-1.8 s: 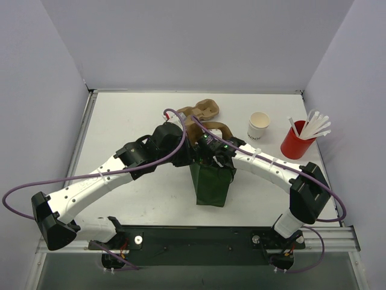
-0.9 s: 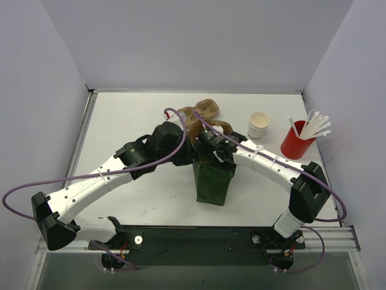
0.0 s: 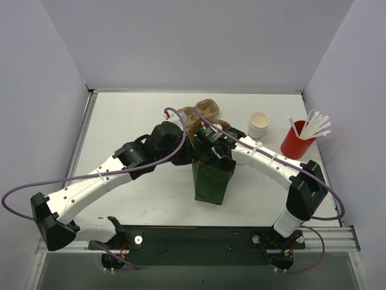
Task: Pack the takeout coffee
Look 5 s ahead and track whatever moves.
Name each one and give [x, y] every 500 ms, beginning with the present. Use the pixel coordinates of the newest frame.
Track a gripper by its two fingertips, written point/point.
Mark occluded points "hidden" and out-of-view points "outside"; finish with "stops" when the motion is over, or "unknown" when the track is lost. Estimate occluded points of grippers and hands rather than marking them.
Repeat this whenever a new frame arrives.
green paper bag: [212, 161] [212, 161] [212, 161] [212, 161] [212, 161] [212, 161] [213, 157] [214, 153] [212, 153] stops
robot's left gripper: [199, 157]/[199, 157] [198, 156]/[198, 156] [198, 156]/[198, 156] [198, 156]/[198, 156] [198, 156]/[198, 156] [198, 156]/[198, 156] [197, 155]/[197, 155] [195, 156]/[195, 156] [192, 157]/[192, 157] stops

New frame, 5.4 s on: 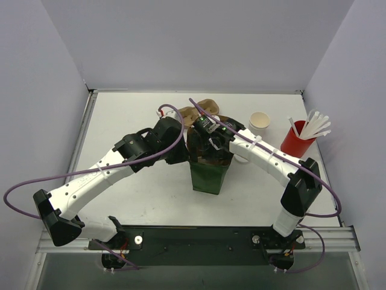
robot's left gripper: [190, 157]/[190, 157] [189, 156]/[189, 156] [189, 156]/[189, 156] [189, 156]/[189, 156] [189, 156]/[189, 156] [190, 155]/[190, 155] [189, 153]/[192, 153] [187, 150]/[192, 149] [183, 145]/[189, 145] [176, 140]/[182, 139] [175, 138]/[181, 138]
robot's right gripper: [196, 161]/[220, 159] [197, 157]/[221, 156] [194, 151]/[219, 150] [196, 148]/[221, 147] [199, 143]/[225, 142] [212, 134]/[239, 135] [229, 134]/[256, 138] [252, 133]/[277, 143] [275, 127]/[295, 135] [280, 117]/[299, 120] [284, 118]/[301, 121]

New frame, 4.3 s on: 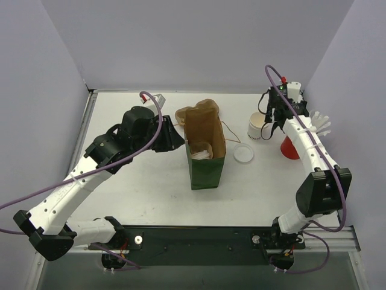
white wrapped straw: hidden hidden [297, 133] [297, 133] [297, 133] [297, 133] [297, 132] [300, 129] [290, 124] [254, 121] [219, 118]
robot's left gripper: [178, 141]/[184, 141] [175, 139]/[181, 138] [173, 139]/[179, 139] [171, 138]/[176, 138] [171, 138]/[176, 137] [172, 138]/[177, 137] [170, 137]/[175, 136] [169, 136]/[174, 135] [169, 136]/[175, 135] [165, 133]/[170, 132] [162, 132]/[168, 131]
robot's right gripper: [277, 120]/[296, 124] [283, 117]/[301, 119] [302, 114]/[320, 121] [302, 111]/[315, 118] [302, 112]/[314, 118] [301, 112]/[312, 117] [303, 115]/[308, 117] [309, 111]/[311, 112] [324, 99]/[326, 99] [300, 82]/[302, 82] [241, 84]/[243, 84]

